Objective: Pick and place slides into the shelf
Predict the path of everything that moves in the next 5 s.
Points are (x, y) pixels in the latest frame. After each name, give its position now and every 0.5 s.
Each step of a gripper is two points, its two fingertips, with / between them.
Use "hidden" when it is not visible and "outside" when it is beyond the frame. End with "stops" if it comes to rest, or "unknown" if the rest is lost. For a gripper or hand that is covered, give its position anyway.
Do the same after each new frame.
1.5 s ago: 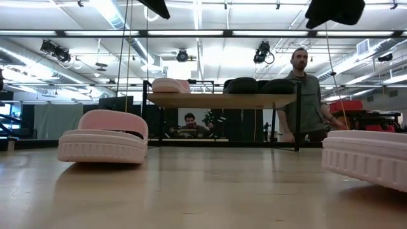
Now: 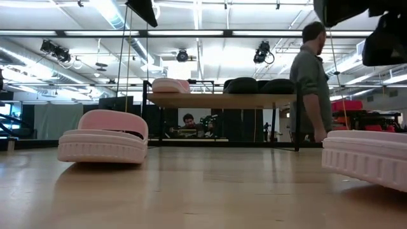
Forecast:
pink slide sandal: (372, 159) (366, 155) (361, 151) (348, 147) (343, 146) (343, 146) (341, 144) (334, 144) (330, 144) stops
robot's right gripper: outside outside outside (340, 145)/(338, 144) (389, 100)/(384, 106) outside outside (357, 142)/(357, 142) (330, 99)/(330, 99) (330, 110)/(327, 109) (306, 110)/(305, 107)

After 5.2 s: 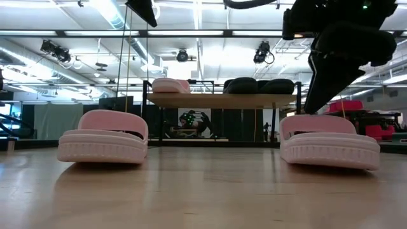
pink slide sandal: (329, 144) (328, 139) (328, 134) (264, 46) (229, 45) (211, 63) (210, 70) (207, 78) (209, 84) stops
robot's right gripper: (307, 112)/(306, 109) (303, 122)/(303, 116) (301, 125)/(302, 121) (247, 27)/(248, 26) (209, 44)/(209, 44) (209, 56)/(209, 56) (213, 65)/(213, 65) (206, 76)/(208, 75) (208, 81)/(211, 79) (205, 80)/(209, 78) (203, 59)/(207, 56)

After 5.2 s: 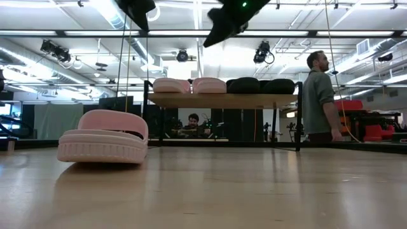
pink slide sandal: (104, 138) (104, 138) (104, 138) (104, 138) (104, 138) (104, 138) (107, 138) (120, 138) (142, 139) (196, 139) (249, 139)
robot's left gripper: (148, 31)/(148, 31) (143, 27)/(144, 27) (144, 23)/(144, 23) (144, 22)/(144, 22) (122, 20)/(122, 20) (113, 24)/(113, 24) (108, 27)/(108, 27) (106, 28)/(106, 28) stops
robot's right gripper: (204, 46)/(207, 45) (207, 75)/(207, 75) (213, 84)/(213, 84) (210, 81)/(210, 81) (199, 59)/(199, 59) (148, 23)/(147, 26) (111, 95)/(114, 91) (121, 120)/(124, 113) (137, 123)/(137, 123) (232, 111)/(233, 111) (272, 133)/(272, 132)

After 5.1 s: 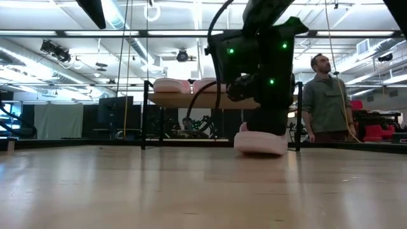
pink slide sandal: (260, 139) (269, 122) (259, 114) (266, 140) (266, 140) (266, 140) (266, 140) (257, 139) stops
robot's left gripper: (105, 29)/(105, 28) (105, 29)/(105, 28) (105, 29)/(105, 28) (105, 29)/(105, 28) (107, 28)/(107, 28) (108, 28)/(108, 28) (108, 28)/(108, 28) (108, 28)/(108, 28) (108, 28)/(108, 28) (108, 28)/(108, 28) (46, 8)/(46, 5)
robot's right gripper: (273, 133)/(274, 132) (270, 112)/(271, 109) (266, 104)/(268, 102) (268, 104)/(271, 102) (279, 95)/(279, 95) (283, 136)/(283, 136) (276, 151)/(276, 151) (251, 150)/(251, 150) (248, 147)/(248, 147) (240, 100)/(240, 100) (246, 47)/(246, 47)

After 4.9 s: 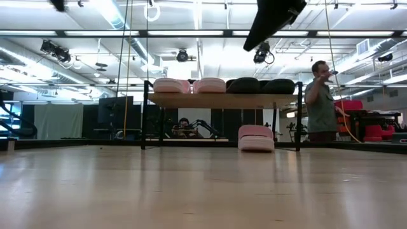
pink slide sandal: hidden hidden hidden hidden hidden hidden (118, 65) (177, 115) (206, 138) (210, 140) (210, 140)
robot's left gripper: (67, 12)/(67, 11) outside outside outside outside outside (169, 58)/(169, 58) (205, 118)/(205, 118) (207, 117)/(210, 122) (227, 108)/(233, 113) (260, 117)/(260, 117)
robot's right gripper: (246, 51)/(246, 51) (252, 51)/(252, 51) (255, 53)/(255, 53) (258, 55)/(258, 55) (258, 55)/(258, 55) (290, 45)/(290, 45) outside outside outside stops

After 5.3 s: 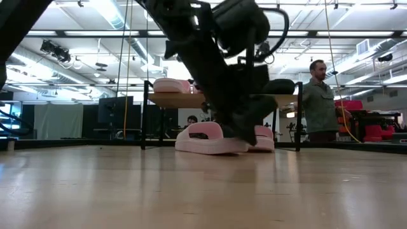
pink slide sandal: (209, 86) hidden (209, 86) (209, 86) (209, 86) hidden (209, 86) (209, 86) (209, 85) (201, 84) (188, 85)
pink slide sandal: (256, 139) (256, 139) (256, 139) (256, 139) (256, 139) (256, 139) (256, 139) (256, 139) (256, 139) (246, 139) (233, 140)
pink slide sandal: (210, 140) (203, 139) (199, 138) stops
pink slide sandal: (172, 86) (172, 86) (172, 86) (172, 86) (172, 86) (172, 86) (172, 86) (172, 86) (172, 85) (164, 84) (150, 85)
black slide sandal: hidden (243, 86) (243, 86) (243, 86) (243, 86) (243, 86) (243, 86) (243, 86) (243, 85) (234, 83) (220, 85)
wooden shelf with black frame: (223, 109) (223, 109) (223, 109) (223, 109) (223, 109) (223, 109) (223, 109) (223, 109) (223, 109) (215, 108) (200, 109)
robot's left gripper: (255, 141)/(255, 141) (223, 152)/(224, 152) (200, 148)/(200, 148) (205, 145)/(205, 145) (196, 114)/(196, 114) (222, 94)/(222, 94) (212, 12)/(212, 12) (207, 3)/(207, 3) (202, 8)/(202, 8) (198, 12)/(198, 12) (190, 19)/(190, 19)
robot's right gripper: outside outside outside outside outside (323, 97)/(323, 97) (286, 126)/(286, 126) (279, 141)/(279, 141) (278, 145)/(278, 145) (262, 146)/(262, 146) (246, 147)/(246, 147)

